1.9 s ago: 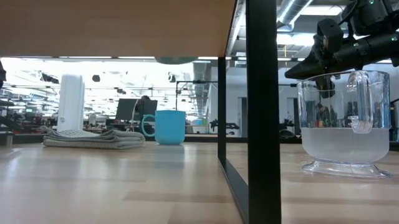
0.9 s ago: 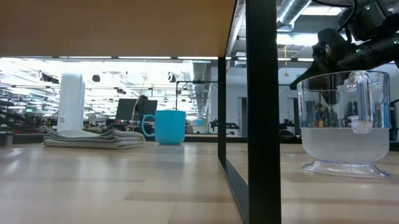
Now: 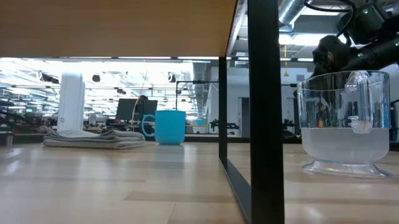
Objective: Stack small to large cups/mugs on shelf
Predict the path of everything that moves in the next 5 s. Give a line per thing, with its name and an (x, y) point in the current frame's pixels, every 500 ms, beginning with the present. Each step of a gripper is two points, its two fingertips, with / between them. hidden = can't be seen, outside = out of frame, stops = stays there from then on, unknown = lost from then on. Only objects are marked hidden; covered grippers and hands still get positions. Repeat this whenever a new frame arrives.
robot's left gripper: outside outside outside outside outside outside outside outside outside (167, 19)/(171, 14) (169, 53)/(169, 50)

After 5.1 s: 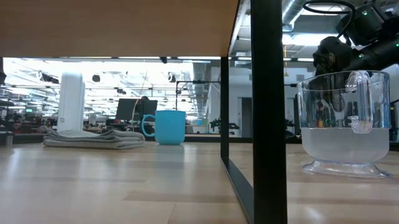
robot's left gripper: (166, 59)/(165, 57) (168, 63)/(162, 63) (178, 65)/(171, 64) (185, 78)/(176, 77) (184, 82)/(178, 81) (185, 90)/(180, 89) (182, 91)/(178, 89) (182, 89)/(180, 86) (167, 79)/(166, 76) (159, 94)/(160, 91) (165, 95)/(167, 93)
robot's right gripper: (296, 97)/(296, 98) (294, 94)/(294, 96) (290, 87)/(291, 89) stops

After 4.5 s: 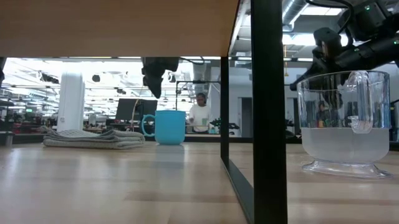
blue mug: (168, 128) (173, 127) (178, 127) (183, 127) (186, 127) (188, 127) stops
robot's left gripper: (159, 94)/(160, 91) (165, 95)/(167, 93) (163, 95)/(165, 93) (154, 113)/(156, 111) (165, 108)/(167, 106) (176, 96)/(175, 95) (187, 93)/(184, 93) (190, 97)/(187, 97) (191, 106)/(188, 108) stops

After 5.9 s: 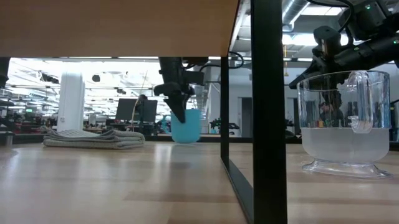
blue mug: (185, 126) (173, 85) hidden hidden hidden hidden hidden hidden hidden hidden hidden
robot's left gripper: (186, 117)/(186, 117) (178, 77)/(178, 77) (154, 19)/(154, 19) outside outside outside outside outside outside outside outside
robot's right gripper: (289, 85)/(290, 87) (290, 85)/(290, 87) (289, 85)/(290, 87) (290, 85)/(290, 87) (296, 97)/(296, 98) (300, 104)/(301, 106) stops

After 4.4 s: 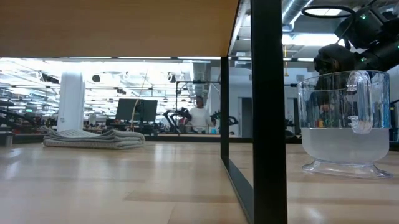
robot's left gripper: outside outside outside outside outside outside outside (93, 3)/outside (92, 27)/(95, 24) stops
robot's right gripper: (300, 103)/(301, 104) (300, 103)/(301, 104) (301, 103)/(301, 105) (301, 103)/(301, 104) (301, 103)/(301, 105) (284, 59)/(284, 61) (279, 40)/(279, 41) (265, 33)/(265, 34) (295, 17)/(295, 19) (303, 10)/(301, 20) (304, 9)/(303, 28)

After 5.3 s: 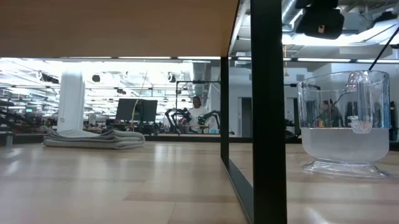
clear footed mug: (345, 123) (345, 123) (345, 123) (345, 123) (346, 122) (347, 113) (328, 101) (281, 103) (246, 91) (216, 84) (208, 91)
robot's right gripper: (300, 8)/(300, 33) (310, 6)/(316, 33) (346, 6)/(357, 33) (370, 47)/(384, 65) (358, 66)/(370, 78) (356, 96)/(367, 108) (345, 103)/(346, 104) (295, 101)/(295, 101) (249, 82)/(249, 82) (219, 77)/(219, 77) (212, 90)/(212, 90)

